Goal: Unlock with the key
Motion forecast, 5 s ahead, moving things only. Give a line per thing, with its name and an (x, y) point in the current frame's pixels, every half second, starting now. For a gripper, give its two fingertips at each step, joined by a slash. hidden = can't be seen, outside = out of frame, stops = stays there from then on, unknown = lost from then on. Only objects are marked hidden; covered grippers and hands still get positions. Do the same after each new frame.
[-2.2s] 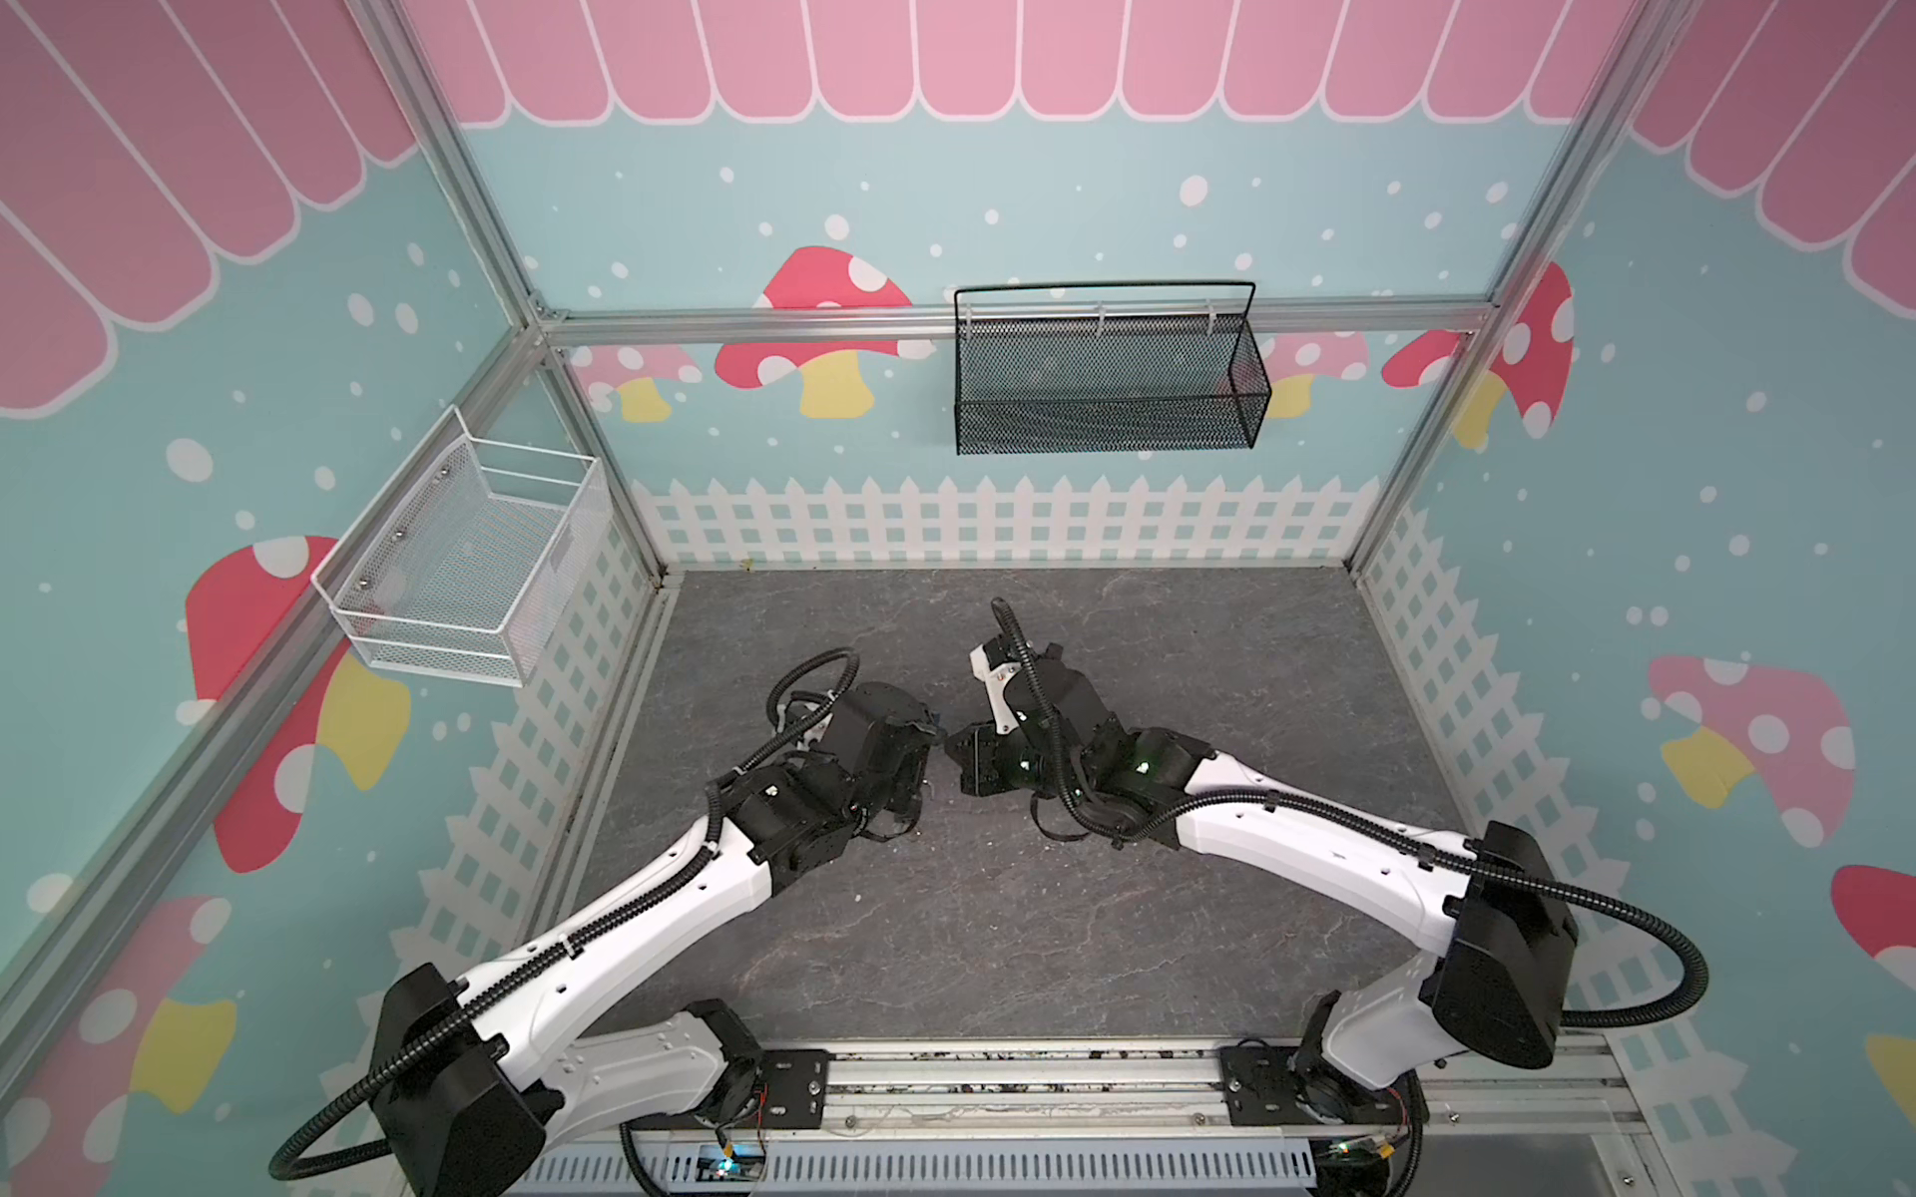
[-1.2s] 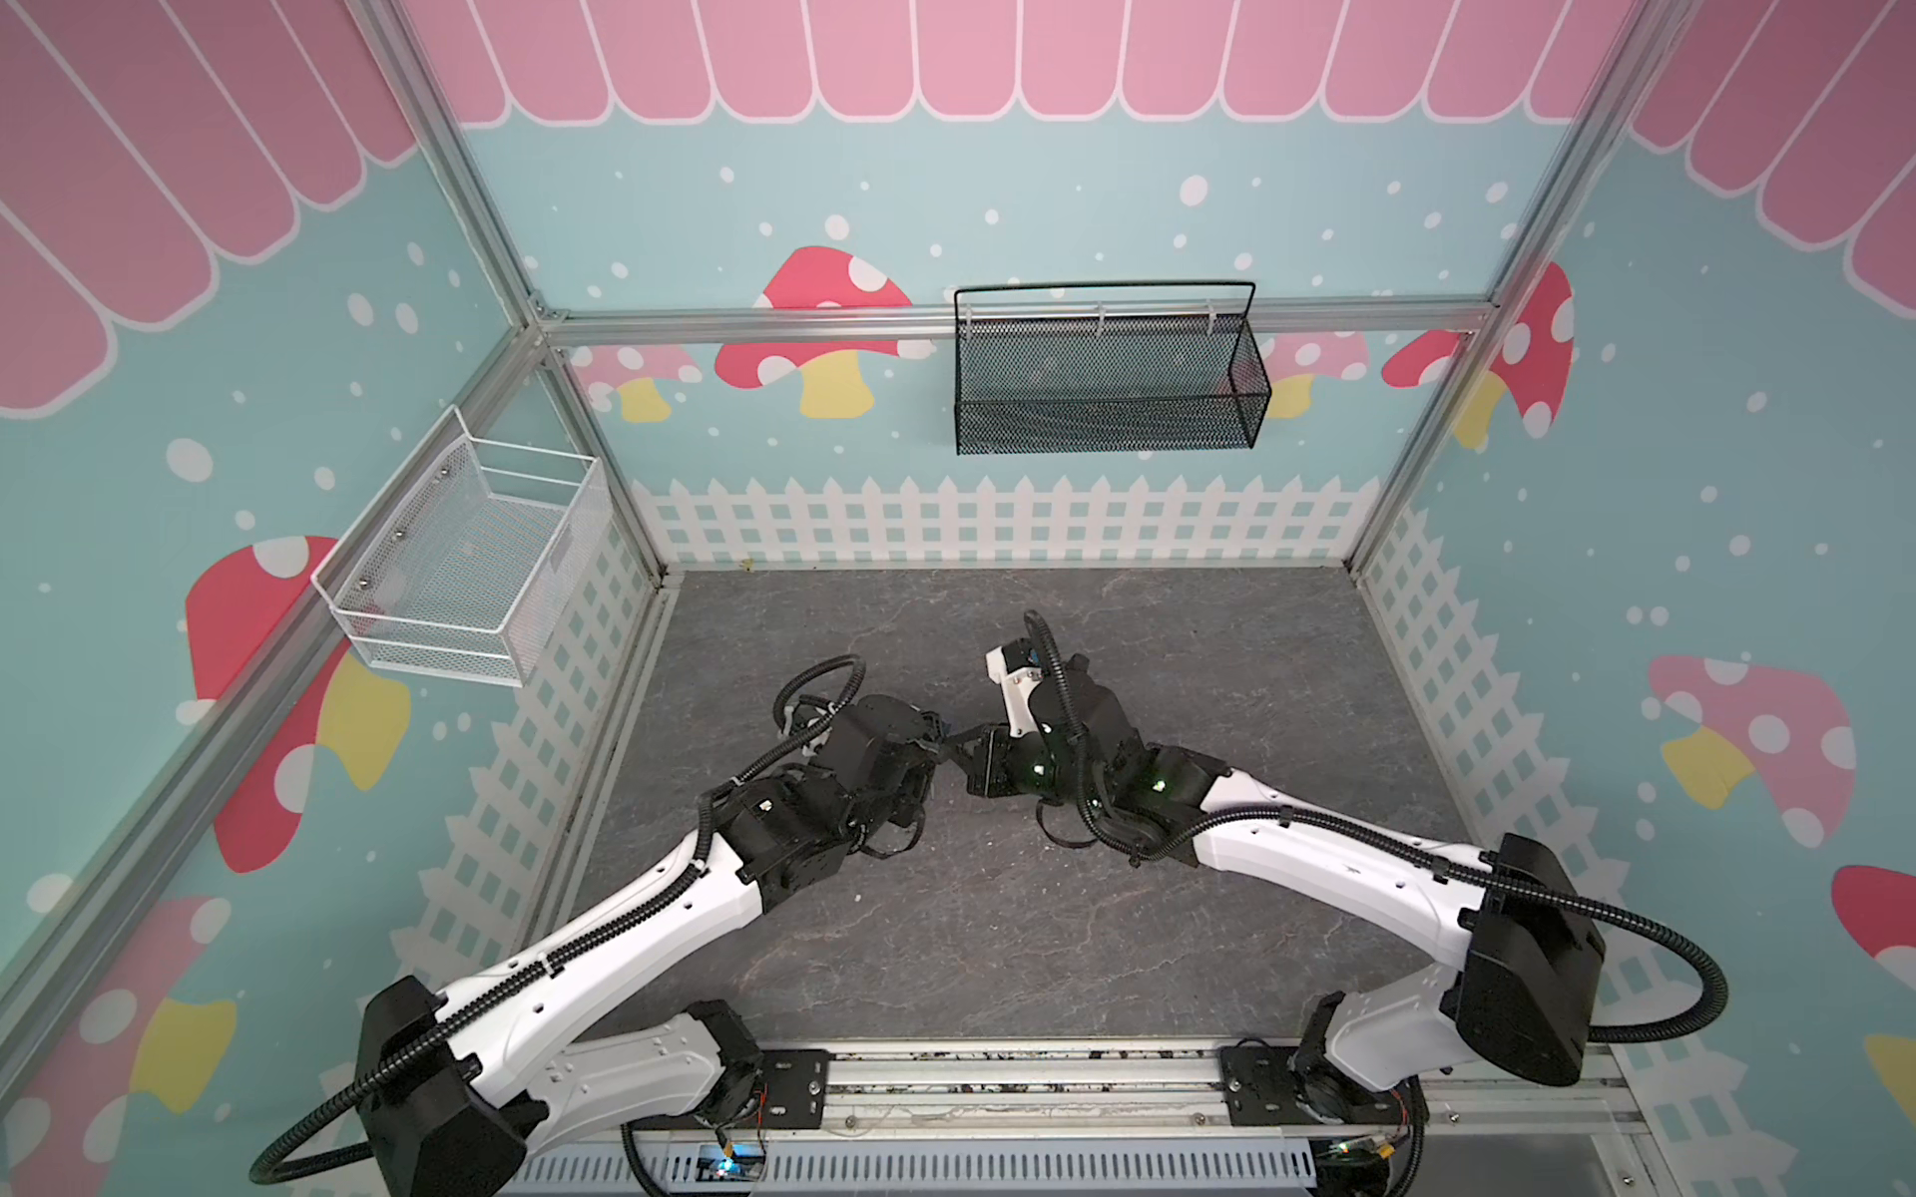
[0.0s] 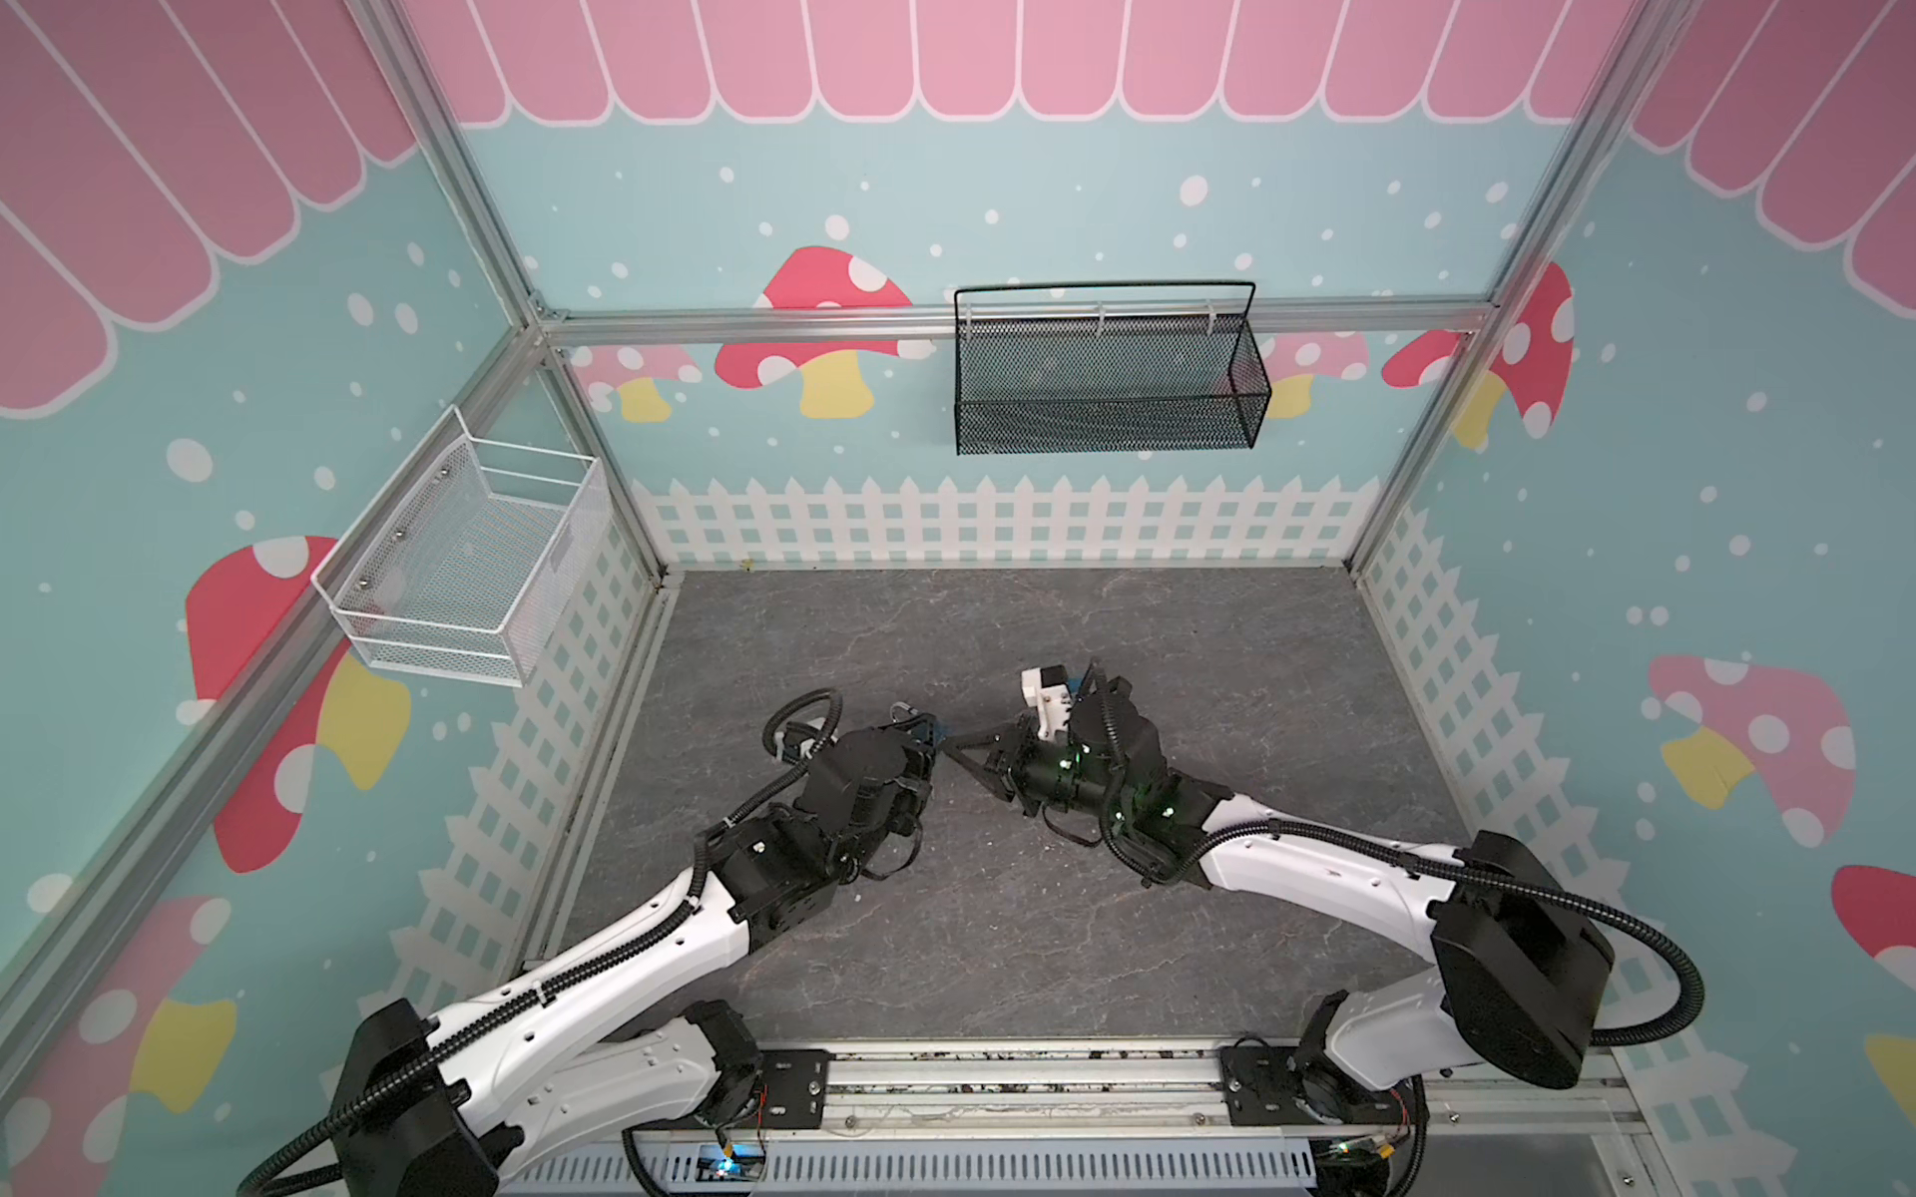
blue padlock: (922, 730) (924, 707) (937, 695) (965, 689) (975, 688) (979, 688) hidden hidden (970, 721) (985, 718) (1006, 712)
small silver key: (943, 745) (945, 722) (959, 711) (989, 707) (994, 703) (994, 703) hidden hidden hidden hidden hidden
robot's left gripper: (930, 745)/(933, 723) (932, 717)/(932, 716) (911, 715)/(916, 686) (938, 715)/(957, 663) (968, 713)/(985, 673) (973, 708)/(988, 673) (978, 708)/(989, 679) (981, 702)/(990, 680) (967, 698)/(986, 689) (995, 709)/(1016, 719) (1010, 709)/(1031, 722)
robot's right gripper: (943, 747)/(943, 747) (946, 725)/(946, 726) (964, 723)/(964, 723) (989, 706)/(989, 706) (990, 702)/(990, 702) (992, 702)/(992, 702) (989, 709)/(989, 709) (989, 708)/(994, 707) (1022, 684)/(1070, 673) (1012, 687)/(1065, 675) (1007, 666)/(1068, 653)

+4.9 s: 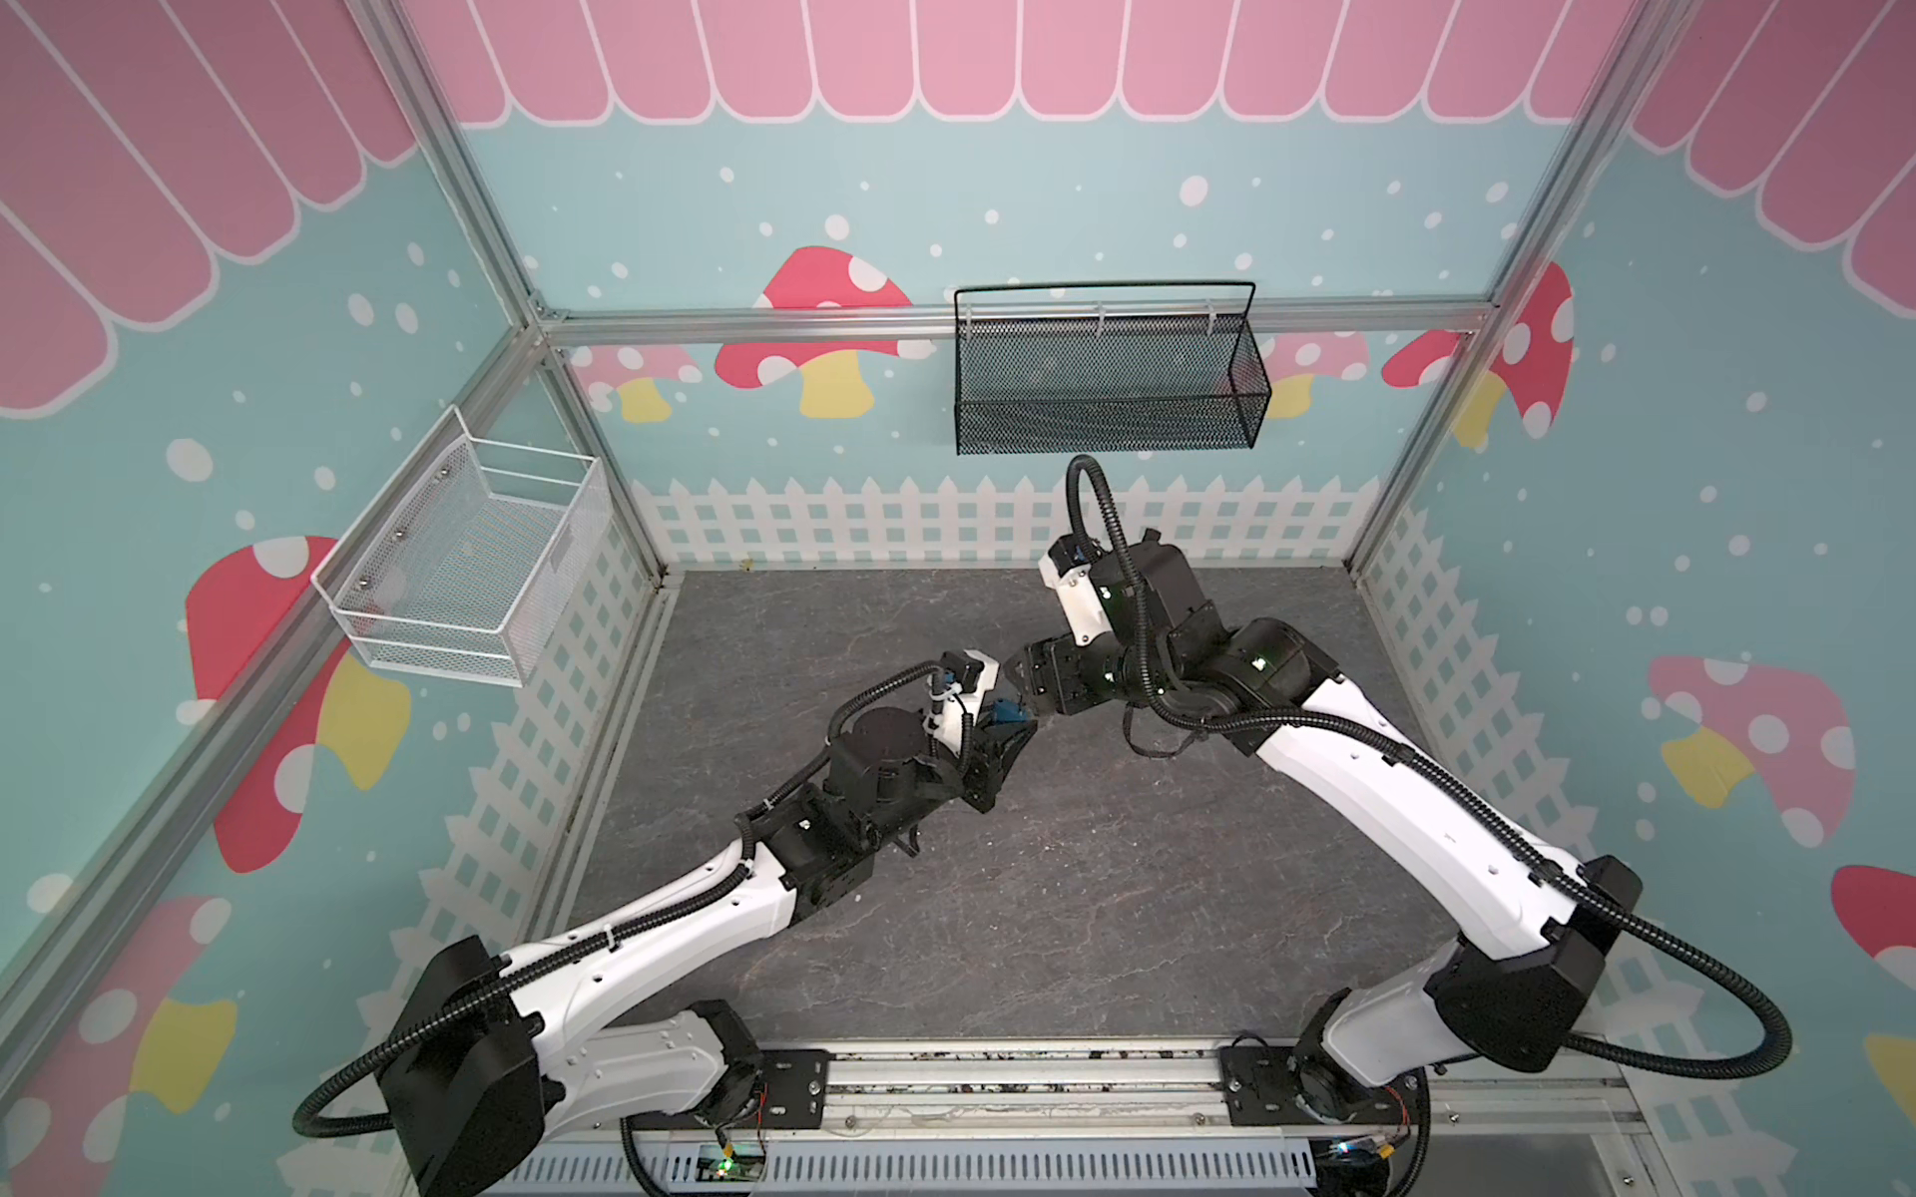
robot's left gripper: (1010, 710)/(1031, 723) (1011, 712)/(1032, 726) (1015, 710)/(1035, 725) (1019, 713)/(1040, 729) (1019, 707)/(1039, 722) (1025, 706)/(1045, 723) (1026, 706)/(1046, 723) (1028, 704)/(1048, 721) (1027, 703)/(1047, 720) (1017, 699)/(1038, 713) (1014, 766)/(1037, 769)
robot's right gripper: (1007, 667)/(1068, 655) (1022, 656)/(1085, 643) (1033, 649)/(1094, 633) (1022, 662)/(1081, 645) (1040, 673)/(1097, 657) (1034, 661)/(1089, 648) (1029, 649)/(1083, 635) (1027, 662)/(1081, 649) (1035, 670)/(1090, 657) (1067, 674)/(1131, 663) (1128, 701)/(1192, 708)

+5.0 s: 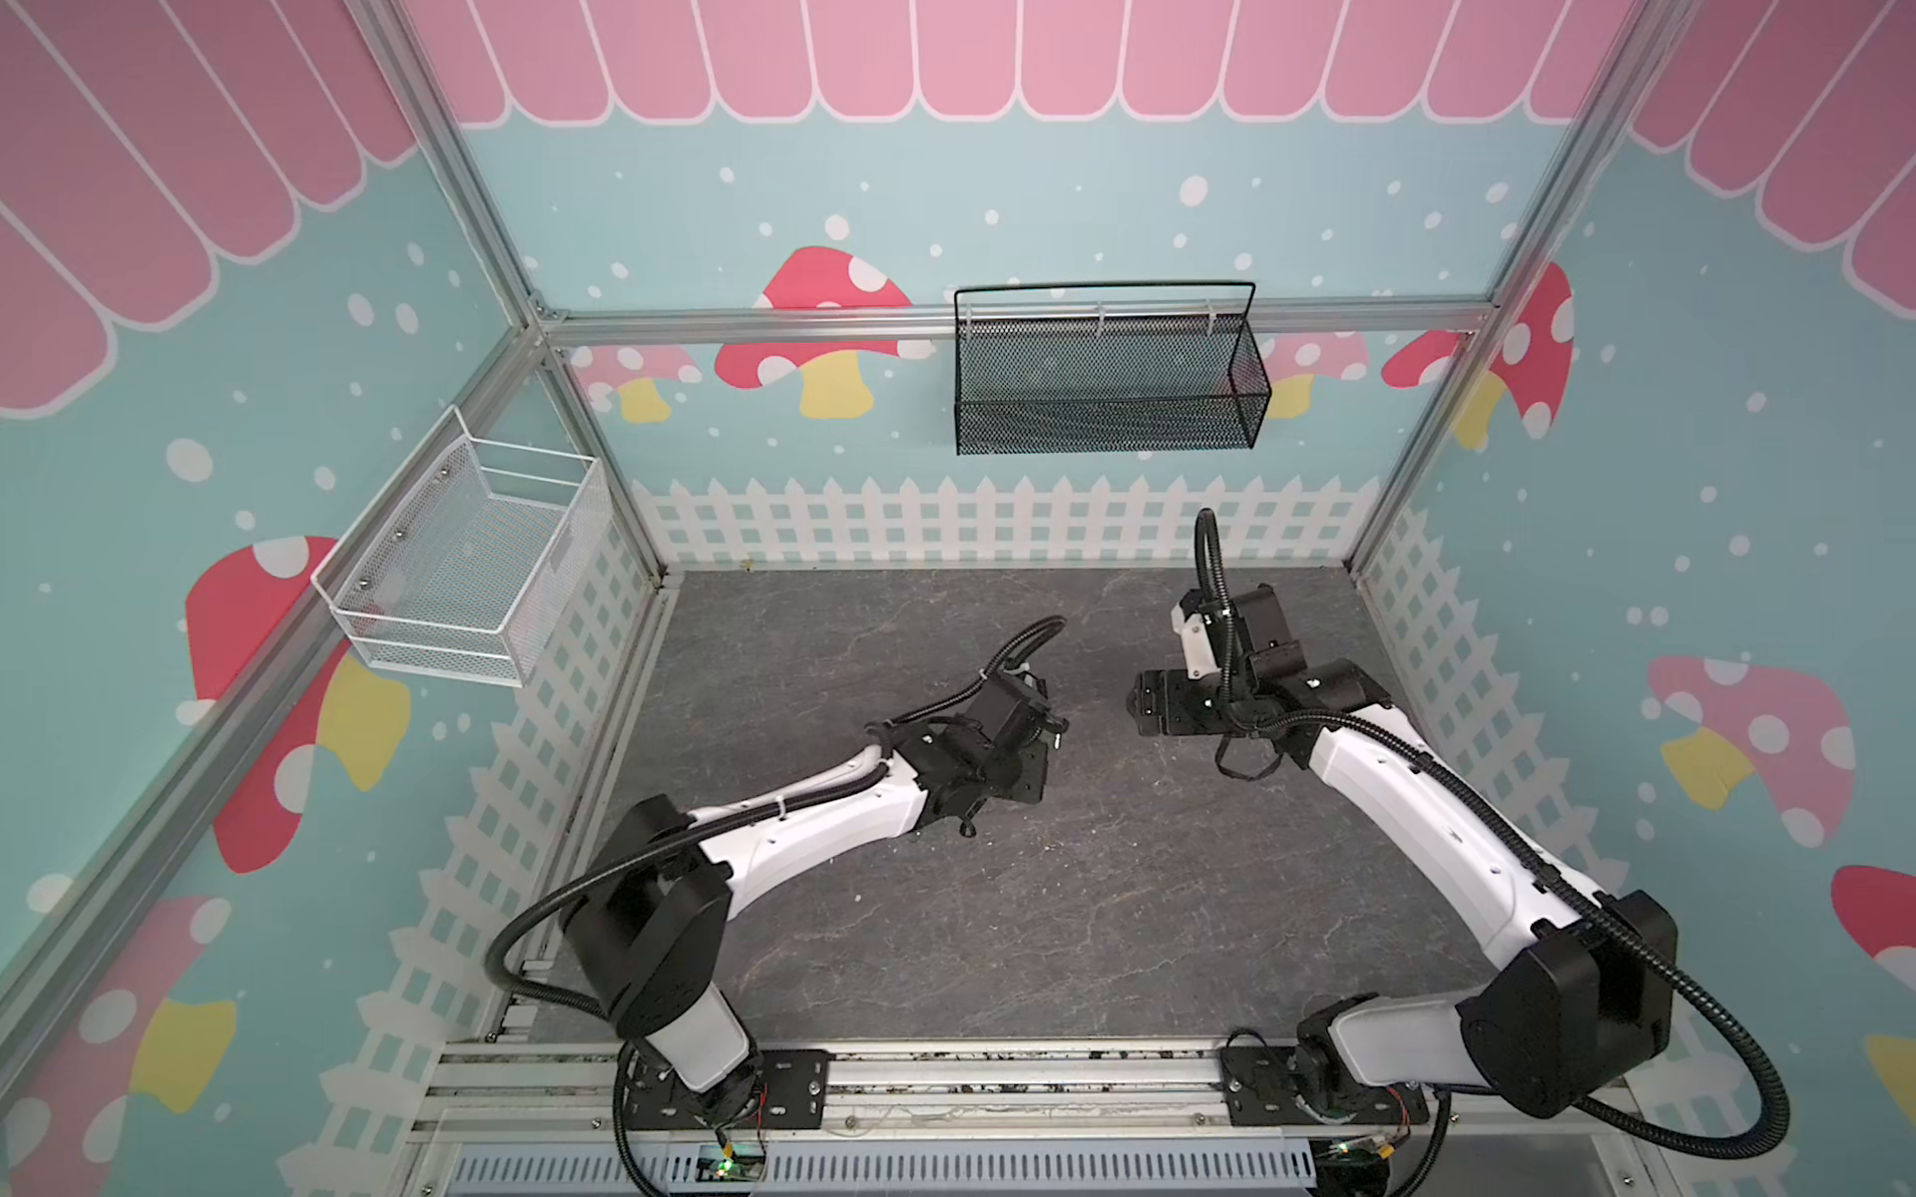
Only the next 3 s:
robot's left gripper: (1016, 757)/(1039, 760) (1011, 809)/(1034, 811) (1006, 822)/(1028, 824) (997, 816)/(1030, 818) (802, 667)/(866, 641) (705, 743)/(777, 720) (725, 723)/(797, 709)
robot's right gripper: (1129, 699)/(1193, 706) (1123, 703)/(1180, 714) (1126, 710)/(1182, 721) (1140, 699)/(1197, 711) (1262, 688)/(1330, 719) (1266, 721)/(1338, 738) (1234, 723)/(1307, 722)

